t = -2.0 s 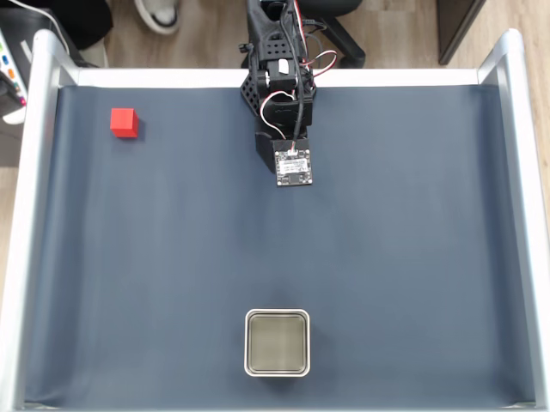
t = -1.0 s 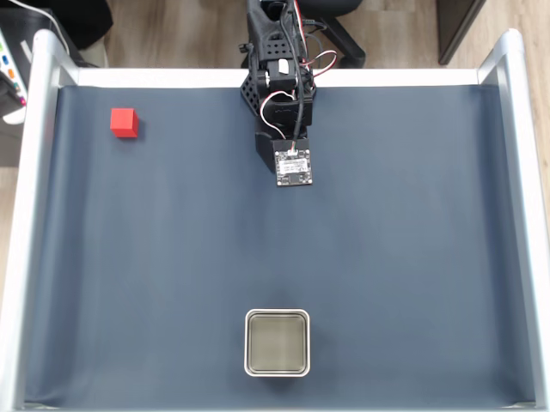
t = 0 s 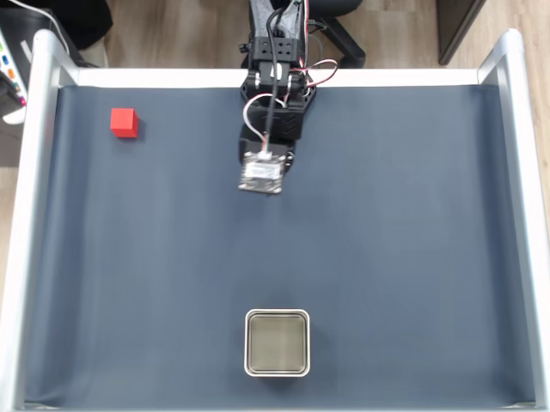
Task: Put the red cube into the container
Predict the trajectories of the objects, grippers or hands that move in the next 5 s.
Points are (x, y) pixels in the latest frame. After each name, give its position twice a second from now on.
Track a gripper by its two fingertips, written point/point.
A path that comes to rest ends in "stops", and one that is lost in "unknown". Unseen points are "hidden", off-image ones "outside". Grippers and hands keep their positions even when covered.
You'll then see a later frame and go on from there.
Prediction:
red cube: (124, 123) (124, 123) (124, 123) (124, 123) (124, 123) (124, 123) (124, 122) (125, 119) (124, 140) (132, 222) (210, 302)
gripper: (264, 199)/(264, 199) (186, 162)/(186, 162) (135, 98)/(136, 106) (111, 101)/(111, 132) (120, 111)/(120, 144) (118, 115)/(117, 145) (117, 116)/(116, 137) (119, 116)/(119, 130) (116, 134)/(117, 149) (131, 222)/(142, 235) (209, 306)/(226, 314)

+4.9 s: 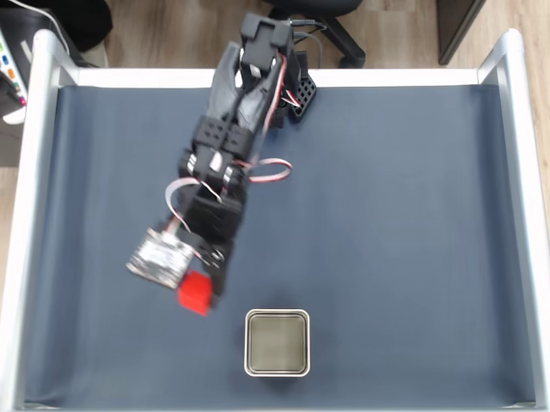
red cube: (196, 292) (265, 341) hidden hidden (271, 348) (283, 354) stops
gripper: (193, 292)/(209, 301) (260, 337)/(278, 342) (275, 344)/(293, 348) (274, 344)/(292, 348) (262, 344)/(282, 349) (260, 343)/(295, 354) (260, 345)/(278, 350) (276, 297)/(276, 297) (289, 233)/(289, 233) (285, 216)/(285, 216) (281, 190)/(281, 190)

